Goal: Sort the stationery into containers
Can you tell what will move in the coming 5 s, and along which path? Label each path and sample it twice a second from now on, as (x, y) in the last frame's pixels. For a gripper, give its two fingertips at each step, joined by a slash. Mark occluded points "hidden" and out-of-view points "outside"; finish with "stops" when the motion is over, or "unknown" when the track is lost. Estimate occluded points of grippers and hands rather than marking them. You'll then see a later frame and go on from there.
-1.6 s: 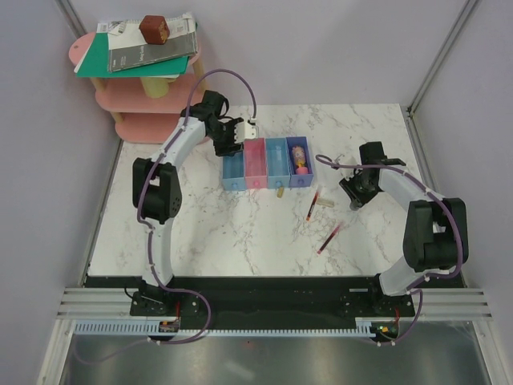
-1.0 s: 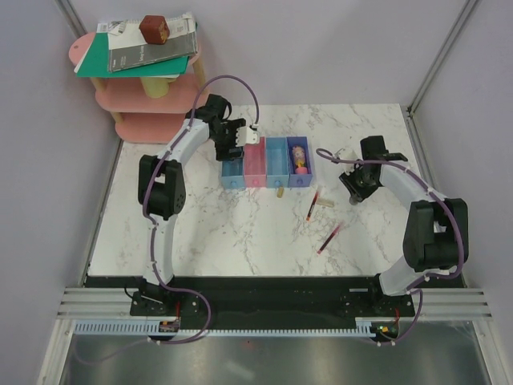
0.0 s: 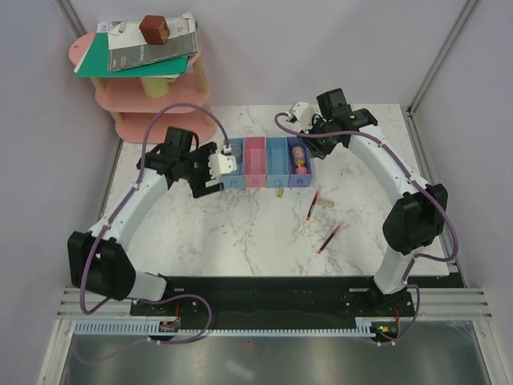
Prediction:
robot's left gripper: (210, 164)/(214, 190) (198, 192)/(208, 219) (201, 200)/(211, 226) (202, 200)/(213, 226) (204, 201)/(214, 227) (212, 196)/(222, 219) (245, 176)/(255, 197) (267, 189)/(276, 209) (272, 185)/(282, 203) (274, 180)/(286, 198) (276, 189)/(278, 191)
robot's right gripper: (313, 154)/(318, 148) (264, 154)/(267, 147) (236, 166)/(238, 158) (236, 171)/(238, 164) (235, 170)/(239, 157) (261, 146)/(272, 124) (319, 185)/(333, 167) (329, 209)/(342, 190) (328, 209)/(341, 191) (327, 203)/(339, 186) (324, 203)/(335, 187)

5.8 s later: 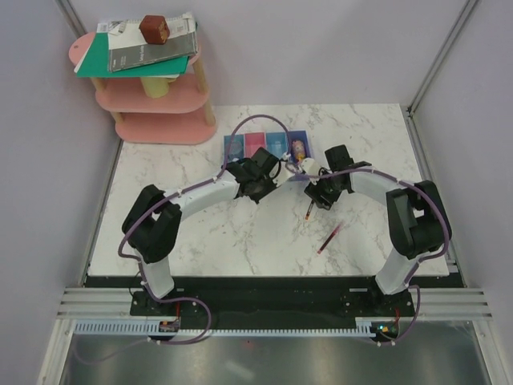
robot's left gripper: (260, 193)/(260, 193) (274, 154)/(274, 154) (262, 142)/(262, 142) (253, 151)/(253, 151) (249, 145)/(256, 153) (247, 135)/(257, 145) (220, 164)/(231, 177) (208, 188)/(217, 201) (212, 194)/(220, 207) (225, 194)/(231, 205) (281, 186)/(288, 196)
robot's right gripper: (318, 208)/(325, 194) (322, 207)/(326, 199) (325, 206)/(327, 202) (338, 201)/(340, 198) (336, 168)/(339, 165) (327, 146)/(329, 142) (290, 139)/(293, 135) (256, 148)/(258, 145) (251, 159)/(259, 144) (291, 142)/(305, 125) (333, 187)/(349, 169)

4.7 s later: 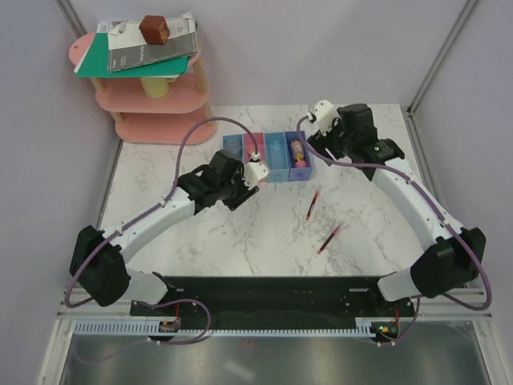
red pen with orange tip: (313, 205) (313, 205) (313, 205) (310, 204) hidden hidden hidden hidden (272, 159) stops
red pen with pink tip: (329, 238) (329, 238) (329, 238) (329, 238) (329, 238) (329, 238) (330, 238) (331, 240) (330, 235) (329, 215) (314, 164)
robot's left gripper: (237, 190)/(244, 200) (297, 192)/(304, 201) (306, 205)/(313, 215) (311, 209)/(311, 209) (289, 210)/(289, 210) (269, 143)/(269, 143) (276, 152)/(276, 152) (277, 152)/(277, 152) (275, 153)/(278, 155) (273, 153)/(280, 158) (247, 154)/(255, 160)
robot's right gripper: (321, 151)/(338, 133) (342, 196)/(360, 179) (351, 206)/(370, 192) (345, 205)/(365, 193) (337, 202)/(358, 195) (327, 224)/(344, 225) (328, 228)/(345, 232) (331, 234)/(342, 236) (333, 230)/(333, 230) (329, 209)/(329, 209) (325, 163)/(325, 163)

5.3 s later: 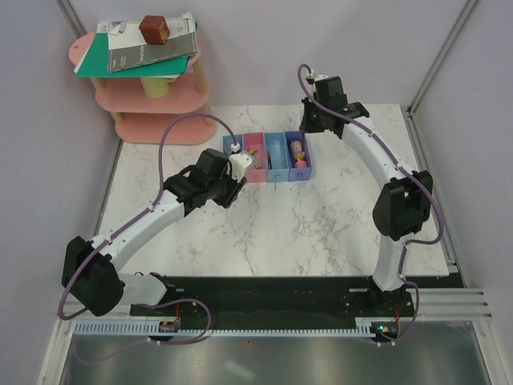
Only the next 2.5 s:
red pen with pink tip: (304, 132) (278, 143) (277, 155) stops
robot's left gripper: (229, 190)/(236, 197) (218, 192)/(226, 199) (218, 187)/(227, 195) (210, 170)/(230, 185) (189, 165)/(216, 181) (181, 170)/(209, 185)
robot's right gripper: (303, 128)/(303, 128) (271, 139)/(271, 139) (273, 149)/(278, 148) (270, 127)/(293, 117) (321, 147)/(350, 130) (331, 168)/(359, 149)

